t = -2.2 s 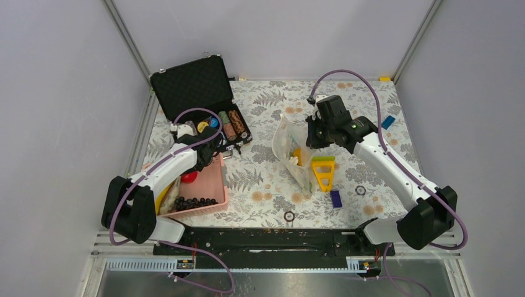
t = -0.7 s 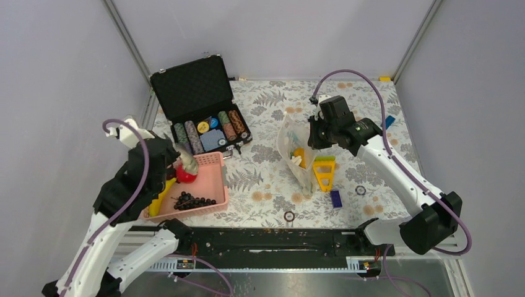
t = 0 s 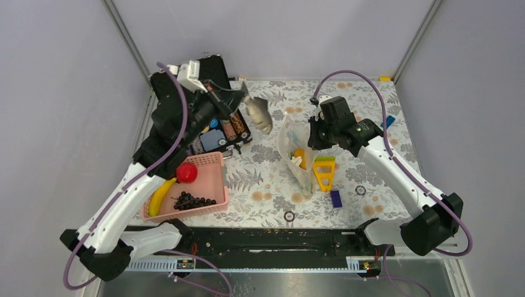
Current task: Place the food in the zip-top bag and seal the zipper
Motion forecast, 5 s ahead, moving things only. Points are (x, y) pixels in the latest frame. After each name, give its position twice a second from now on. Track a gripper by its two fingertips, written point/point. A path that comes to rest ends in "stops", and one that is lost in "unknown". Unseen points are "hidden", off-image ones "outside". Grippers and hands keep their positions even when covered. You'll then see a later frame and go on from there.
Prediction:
grey toy fish: (258, 111) (292, 123) (293, 138) (294, 152) (291, 158) (295, 164) (295, 165) (290, 157) (288, 155) (288, 154) (286, 145)
left gripper: (244, 95)/(243, 91) (283, 103)/(283, 99) (292, 120)/(291, 116) (300, 136)/(299, 133) (294, 139)/(294, 136) (290, 145)/(291, 140) (287, 155)/(294, 146) (276, 161)/(285, 150) (273, 164)/(279, 157) (274, 165)/(277, 161) (272, 148)/(274, 145)
right gripper: (309, 146)/(312, 148) (308, 146)/(311, 148) (307, 146)/(310, 148) (306, 146)/(309, 148) (305, 146)/(308, 148) (305, 146)/(307, 148) (304, 145)/(307, 147) (302, 143)/(305, 146) (301, 141)/(303, 144) (300, 140)/(303, 143) (300, 137)/(303, 139)

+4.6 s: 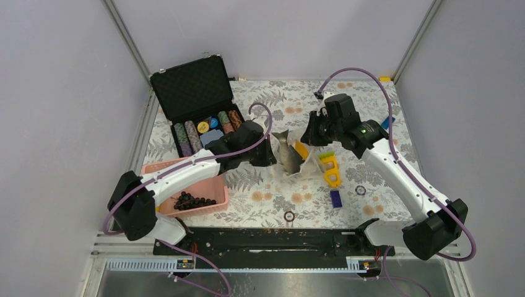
grey toy fish: (288, 153) (285, 142) (287, 147) (290, 154) stops
red toy tomato: hidden (186, 172) (186, 172) (186, 172) (187, 173) (190, 173) (194, 172) (197, 168) (220, 144) (271, 138) (295, 153)
clear zip-top bag: (296, 156) (290, 144) (290, 149) (292, 156) stops
left gripper: (274, 164)/(276, 161) (271, 142)/(274, 138) (268, 140)/(275, 136) (233, 149)/(244, 140) (195, 168)/(207, 155) (187, 181)/(199, 166) (190, 180)/(202, 165) (192, 176)/(203, 162) (215, 154)/(227, 141) (266, 150)/(277, 139) (291, 164)/(303, 154)

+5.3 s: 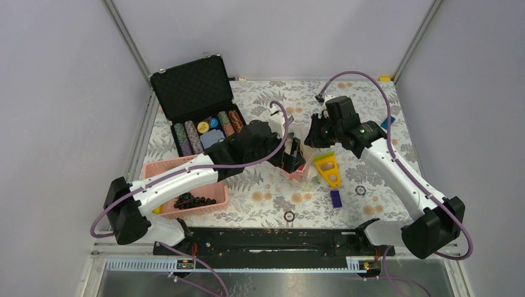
yellow toy banana: (166, 194) (166, 194) (166, 194) (166, 194) (166, 194) hidden hidden (165, 179) (181, 182) stops
bunch of black grapes: (193, 201) (193, 201) (193, 201) (193, 201) (189, 202) (182, 203) stops
left gripper: (291, 171)/(305, 162) (279, 166)/(290, 154) (231, 164)/(240, 150) (179, 177)/(191, 165) (176, 179)/(187, 167) (179, 180)/(190, 167) (181, 179)/(191, 168) (186, 180)/(196, 170) (196, 189)/(209, 174) stops

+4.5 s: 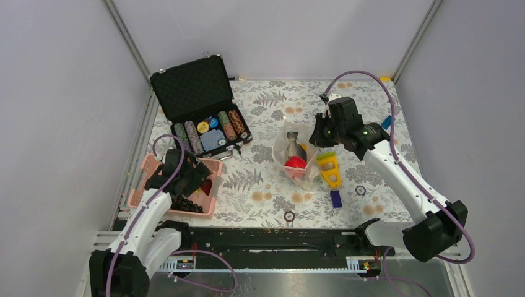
dark red toy fruit: (206, 185) (209, 185) (208, 181) (210, 173) (245, 137) (293, 146) stops
left gripper: (198, 188)/(212, 173) (198, 188)/(212, 174) (200, 184)/(212, 173) (205, 176)/(215, 167) (242, 142)/(249, 134) (291, 148)/(300, 142) (292, 155)/(306, 147) (265, 150)/(276, 139) (201, 165)/(214, 153) (174, 181)/(186, 166) (175, 183)/(187, 166)

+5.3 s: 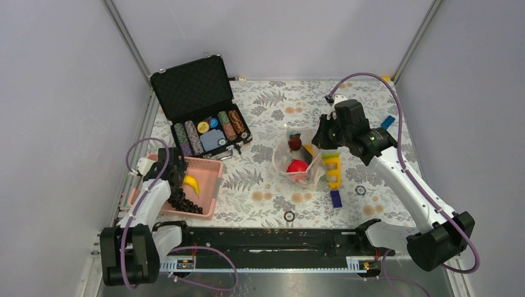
yellow toy banana: (183, 181) (184, 181) (196, 170) (222, 148) (247, 126) (274, 123) (293, 133) (300, 143) (305, 156) (308, 161) (308, 161)
clear zip-top bag: (299, 158) (299, 158) (299, 159) (299, 159) (299, 160) (300, 162) (300, 164) (302, 164) (306, 163) stops
left gripper: (176, 184)/(187, 167) (179, 185)/(189, 169) (193, 177)/(203, 163) (220, 161)/(230, 149) (247, 145)/(257, 134) (275, 143)/(285, 133) (294, 149)/(305, 138) (301, 157)/(311, 145) (306, 168)/(318, 156) (300, 172)/(314, 158) (286, 170)/(296, 155)

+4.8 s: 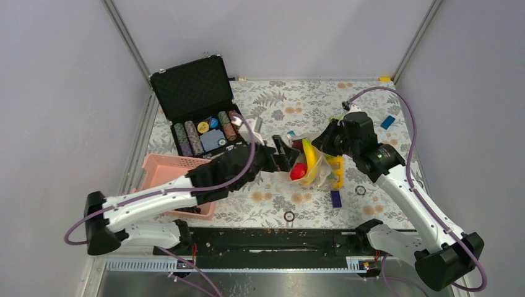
yellow toy banana: (309, 162) (306, 160) (304, 157) (307, 154) (310, 150) stops
clear zip-top bag: (309, 162) (306, 161) (304, 159) (302, 156) (301, 153) stops
left gripper: (287, 170)/(299, 153) (284, 170)/(290, 160) (276, 168)/(280, 163) (260, 162)/(267, 157) (244, 157)/(254, 151) (210, 165)/(223, 154) (189, 183)/(204, 169) (181, 196)/(201, 175) (183, 195)/(204, 173) (186, 191)/(204, 169) (182, 198)/(200, 178)

